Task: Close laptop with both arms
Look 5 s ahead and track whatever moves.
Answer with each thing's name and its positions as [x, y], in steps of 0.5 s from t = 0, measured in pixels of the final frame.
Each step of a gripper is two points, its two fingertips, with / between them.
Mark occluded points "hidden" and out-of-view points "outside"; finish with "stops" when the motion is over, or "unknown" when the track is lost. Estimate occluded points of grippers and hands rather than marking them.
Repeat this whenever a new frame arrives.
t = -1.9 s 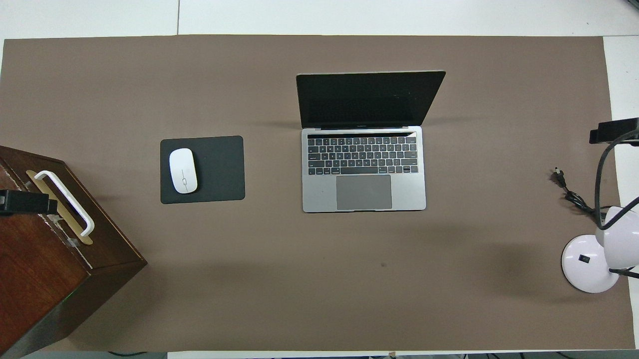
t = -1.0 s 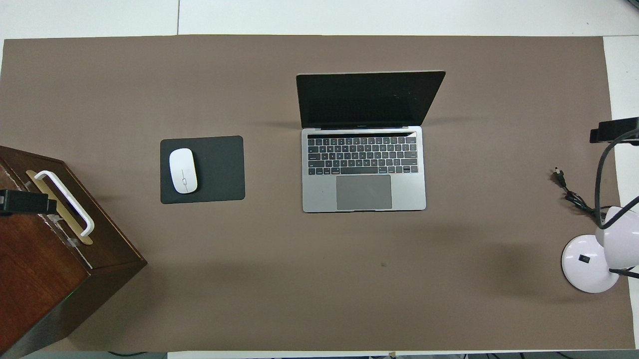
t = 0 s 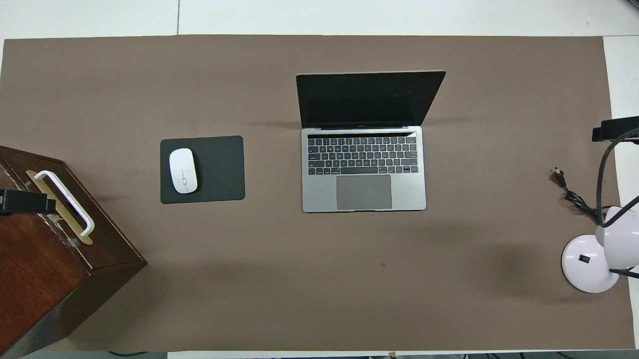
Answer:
robot's left gripper: [49, 206]/outside [35, 208]/[20, 209] [26, 202]/[26, 202] [42, 182]/[41, 182] [110, 169]/[109, 169] [167, 164]/[167, 164] [215, 161]/[214, 161] [249, 164]/[249, 164] [287, 177]/[287, 177] [309, 180]/[309, 180] [313, 186]/[312, 186]
robot's right gripper: outside/[597, 134] outside/[596, 134] outside/[596, 134] outside/[597, 134] outside/[599, 132] outside/[618, 110] [628, 81]/[627, 81] [621, 23]/[620, 23] outside outside [375, 4]/[375, 5]

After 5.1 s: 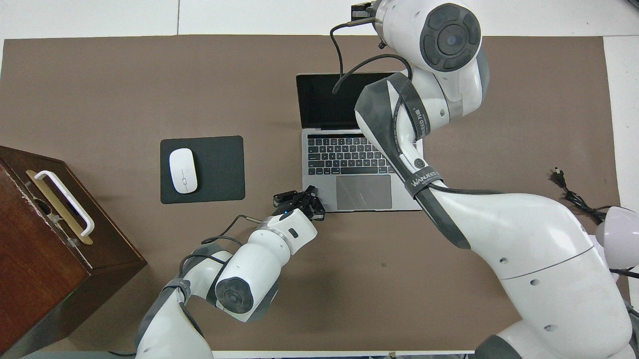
silver laptop: [366, 141] [366, 141] [366, 142] [366, 146] [366, 161] [366, 169] stops
robot's right gripper: [373, 5]/[373, 5] [360, 28]/[360, 28] [358, 53]/[357, 53] [357, 79]/[357, 79] [360, 109]/[360, 109] [372, 147]/[372, 147] [386, 176]/[386, 176] [389, 186]/[388, 186] [391, 184]/[391, 184] [438, 137]/[438, 137] [535, 80]/[535, 80]

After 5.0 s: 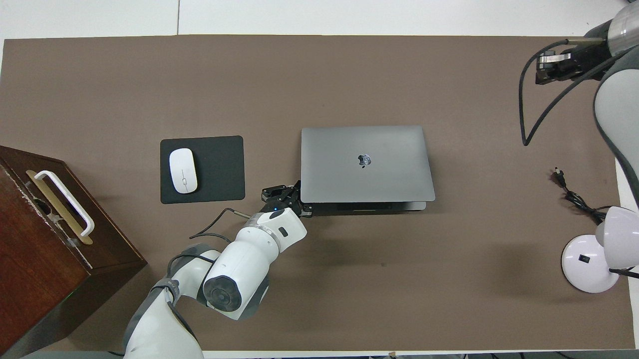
robot's left gripper: [301, 183]/[301, 183] [297, 188]/[297, 188] [289, 202]/[288, 202] [261, 206]/[261, 205] [201, 197]/[200, 197] [125, 196]/[124, 196] [65, 201]/[49, 199] [57, 195]/[8, 192] [36, 173]/outside [48, 152]/outside [55, 153]/[2, 156]
robot's right gripper: [541, 77]/[540, 77] [575, 65]/[541, 66] [589, 63]/[537, 64] [588, 63]/[537, 64] [587, 69]/[536, 70] [589, 73]/[537, 73] [611, 92]/[554, 91] [605, 116]/[549, 113] [614, 117]/[555, 111] [605, 119]/[546, 120] [624, 127]/[565, 128]

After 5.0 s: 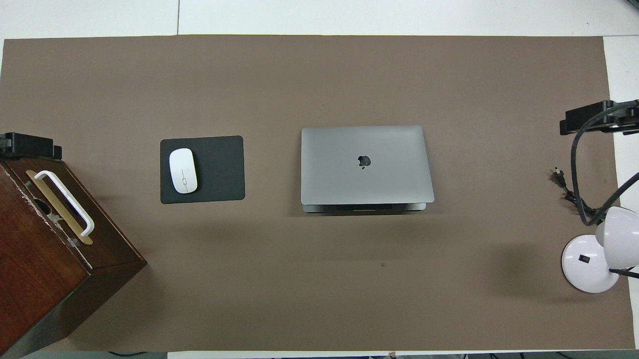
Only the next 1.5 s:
robot's left gripper: [55, 152]/[2, 155] [57, 165]/[5, 169] [56, 169]/[3, 172] [54, 169]/[1, 173]

